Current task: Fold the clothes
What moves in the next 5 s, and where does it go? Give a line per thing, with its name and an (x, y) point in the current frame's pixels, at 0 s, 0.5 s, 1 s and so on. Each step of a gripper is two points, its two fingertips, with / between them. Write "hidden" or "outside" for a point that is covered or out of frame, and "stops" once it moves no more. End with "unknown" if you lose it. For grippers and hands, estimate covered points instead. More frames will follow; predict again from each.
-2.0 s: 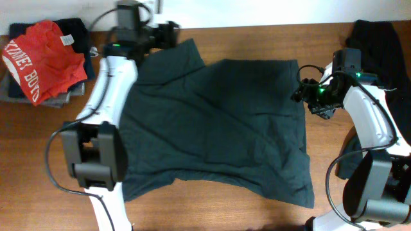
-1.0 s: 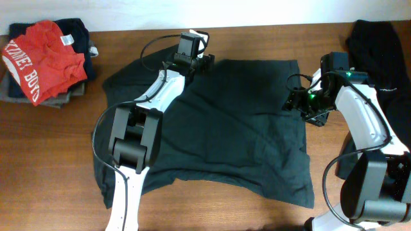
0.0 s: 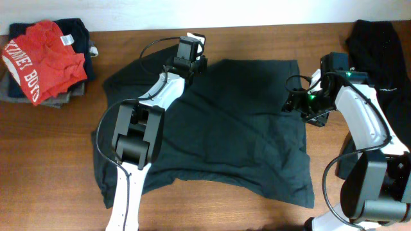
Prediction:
robot's left gripper: (194, 55)/(202, 56) (193, 55)/(208, 58) (192, 57)/(206, 60) (199, 56)/(199, 56) (199, 53)/(199, 53) (196, 54)/(196, 54) (196, 54)/(196, 54) (196, 54)/(196, 54) (193, 51)/(193, 51) (183, 27)/(183, 27) (158, 25)/(158, 25)
robot's right gripper: (283, 109)/(302, 119) (283, 106)/(302, 115) (283, 106)/(302, 116) (283, 96)/(302, 105) (291, 72)/(310, 80) (289, 56)/(304, 63) (288, 59)/(303, 65) (285, 64)/(295, 66) (293, 67)/(293, 67) (294, 65)/(294, 65) (294, 68)/(294, 68)

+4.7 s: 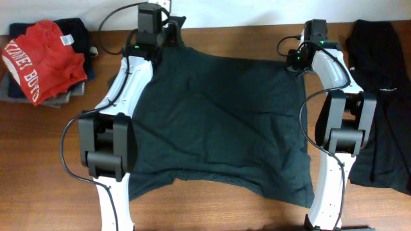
dark green t-shirt: (205, 122) (205, 121) (205, 124) (205, 128) (204, 132) (203, 136) (202, 140) stops
robot's left gripper: (167, 22)/(167, 22) (156, 30)/(157, 30) (153, 41)/(153, 41) (143, 56)/(143, 56) (137, 76)/(138, 76) (130, 87)/(131, 87) (121, 89)/(138, 89) (120, 84)/(142, 85) (129, 92)/(148, 92) (134, 98)/(134, 98) (130, 97)/(130, 97)
robot's right gripper: (294, 66)/(294, 66) (297, 64)/(297, 64) (304, 61)/(304, 61) (306, 71)/(306, 71) (308, 90)/(308, 90) (309, 102)/(310, 103) (305, 105)/(314, 107) (300, 101)/(319, 106) (300, 100)/(319, 104) (295, 98)/(314, 102) (294, 97)/(313, 101)

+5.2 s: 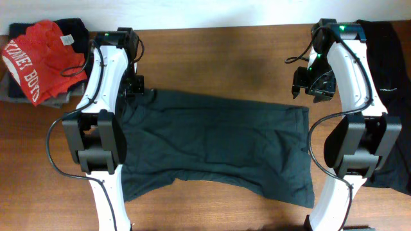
robot's left gripper: (128, 103)/(129, 103) (120, 105)/(135, 105) (116, 97)/(134, 93) (78, 101)/(103, 93) (102, 123)/(122, 114) (106, 122)/(121, 113) (116, 121)/(128, 114) (124, 117)/(124, 117) (115, 126)/(115, 126) (110, 139)/(110, 139) (102, 145)/(117, 136)
robot's right gripper: (294, 97)/(313, 101) (294, 97)/(313, 101) (294, 95)/(313, 99) (279, 94)/(308, 102) (251, 92)/(277, 101) (244, 93)/(270, 101) stops

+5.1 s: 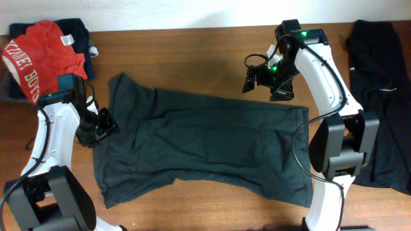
robot's left gripper: (103, 141)/(117, 132) (134, 117)/(149, 114) (134, 123)/(148, 121) (137, 128)/(150, 126) (142, 129)/(145, 129) (145, 130)/(145, 130) (155, 135)/(155, 135) (144, 141)/(152, 141) (136, 127)/(157, 127) (149, 129)/(166, 129) (150, 130)/(167, 130)

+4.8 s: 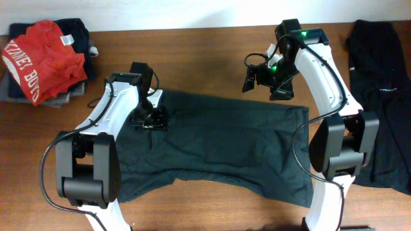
robot's left gripper: (150, 129)/(167, 129) (150, 134)/(167, 134) (161, 133)/(162, 133) (171, 144)/(180, 145) (149, 128)/(177, 131) (150, 99)/(151, 99) (144, 106)/(144, 106) (131, 107)/(131, 107) (120, 106)/(120, 106) (106, 107)/(106, 107) (134, 84)/(134, 84)
robot's right gripper: (243, 90)/(269, 98) (243, 90)/(269, 98) (243, 90)/(269, 98) (243, 90)/(269, 98) (246, 94)/(273, 103) (272, 100)/(273, 100) (277, 110)/(277, 110) (285, 118)/(286, 118) (289, 119)/(289, 119) (296, 119)/(296, 119) (300, 105)/(300, 105)

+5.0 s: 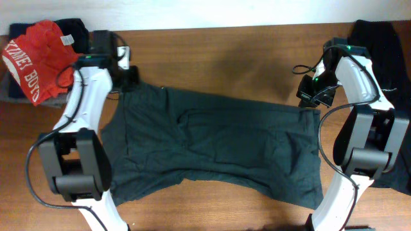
dark green t-shirt: (209, 142) (209, 142) (208, 141) (205, 139) (203, 138) (203, 138) (203, 138) (203, 138) (199, 136) (194, 135) (191, 133)
robot's left gripper: (134, 84)/(134, 84) (149, 98)/(149, 98) (149, 99)/(149, 99) (135, 96)/(135, 96) (132, 96)/(132, 96) (132, 96)/(132, 96) (132, 96)/(132, 96) (131, 96)/(131, 96) (122, 97)/(122, 97) (102, 93)/(115, 90) (104, 62)/(135, 57)
robot's right gripper: (300, 105)/(300, 105) (299, 105)/(299, 105) (304, 105)/(308, 107) (303, 113)/(305, 114) (303, 114)/(303, 114) (294, 106)/(294, 106) (291, 116)/(291, 116) (294, 118)/(294, 118) (301, 117)/(301, 117) (302, 111)/(306, 112) (290, 96)/(319, 105)

